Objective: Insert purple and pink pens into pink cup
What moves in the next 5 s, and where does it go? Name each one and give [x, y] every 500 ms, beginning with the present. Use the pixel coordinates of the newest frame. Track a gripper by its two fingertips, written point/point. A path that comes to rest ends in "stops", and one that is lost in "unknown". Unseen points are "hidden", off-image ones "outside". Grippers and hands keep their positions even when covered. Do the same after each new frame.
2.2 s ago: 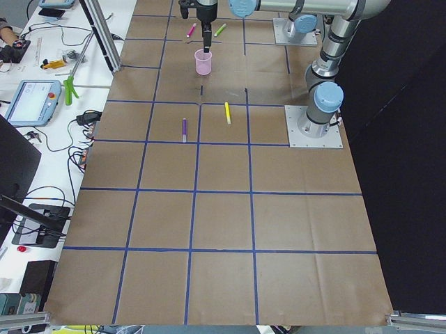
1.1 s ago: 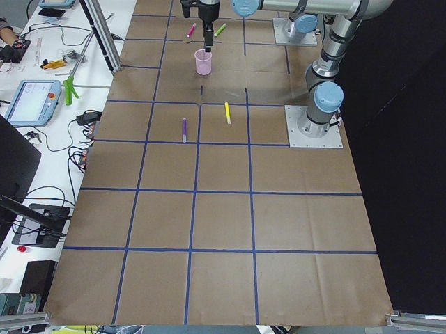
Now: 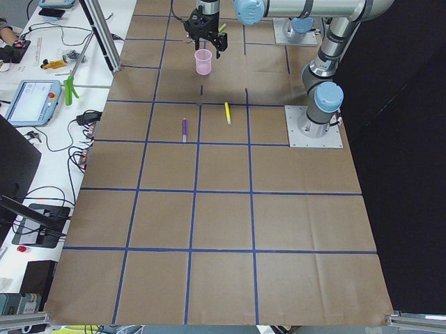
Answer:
robot's left gripper: [218, 58]/[198, 50] [216, 60]/[194, 59] [203, 83]/[181, 85] [189, 100]/[168, 103] [186, 109]/[166, 112] [187, 119]/[169, 122] [191, 120]/[173, 123] [195, 122]/[178, 125] [194, 125]/[176, 127] stops
robot's right gripper: outside [201, 14]/[189, 7] [201, 25]/[189, 21] [200, 30]/[187, 27] [198, 33]/[186, 30] [195, 35]/[184, 32] [195, 37]/[185, 34] [194, 37]/[185, 34] [192, 36]/[188, 35] stops

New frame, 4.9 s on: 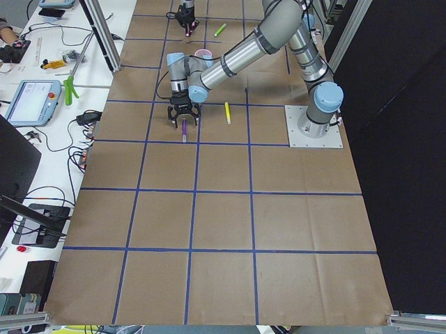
purple pen: [184, 130] [184, 130] [184, 130] [184, 129] [184, 129] [184, 126] [182, 117] [182, 107] [185, 94] [188, 80] [191, 68]
pink pen: [190, 30] [185, 24] [183, 10] [185, 16] [188, 28] [190, 38] hidden hidden hidden hidden [203, 60]
robot's left gripper: [196, 126]/[178, 128] [195, 126]/[177, 128] [195, 127]/[179, 129] [192, 129]/[182, 130] [189, 129]/[185, 129] [187, 127]/[183, 127] [185, 122]/[181, 122] [184, 107]/[180, 107] [189, 84]/[185, 84] [192, 71]/[188, 70] [194, 63]/[190, 62]
robot's right gripper: [191, 35]/[188, 35] [184, 27]/[181, 26] [183, 16]/[181, 15] [184, 13]/[181, 11] [188, 26]/[185, 25] [191, 41]/[188, 39] [197, 46]/[194, 45] [199, 48]/[195, 47] [201, 51]/[198, 50] [201, 54]/[198, 53] [203, 55]/[194, 52]

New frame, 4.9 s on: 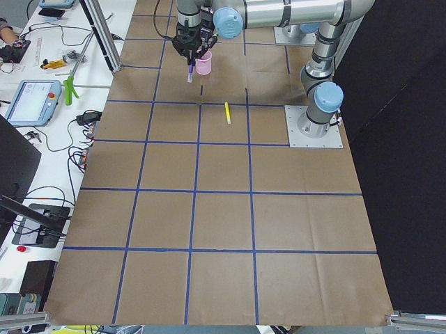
purple pen: [191, 69] [192, 65] [192, 62] [192, 60] [190, 51] [188, 39] [192, 33] [196, 38] [201, 50] [203, 56] [204, 57]
robot's left gripper: [194, 64]/[190, 64] [195, 59]/[191, 59] [195, 60]/[191, 60] [195, 59]/[191, 59] [195, 50]/[191, 50] [190, 36]/[186, 36] [195, 28]/[191, 28] [199, 34]/[196, 34] [204, 43]/[200, 43] [207, 48]/[204, 48] [211, 48]/[197, 49]
robot's right gripper: [202, 55]/[195, 53] [202, 51]/[189, 45] [207, 27]/[195, 22] outside outside outside stops

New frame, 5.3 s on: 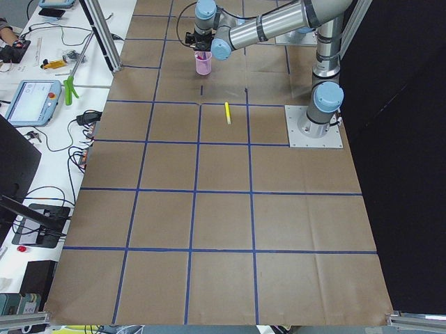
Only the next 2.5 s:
robot's left gripper: [209, 47]/[192, 46] [207, 52]/[190, 44] [204, 55]/[191, 42] [204, 60]/[199, 46] [213, 57]/[212, 43] [218, 52]/[218, 37]

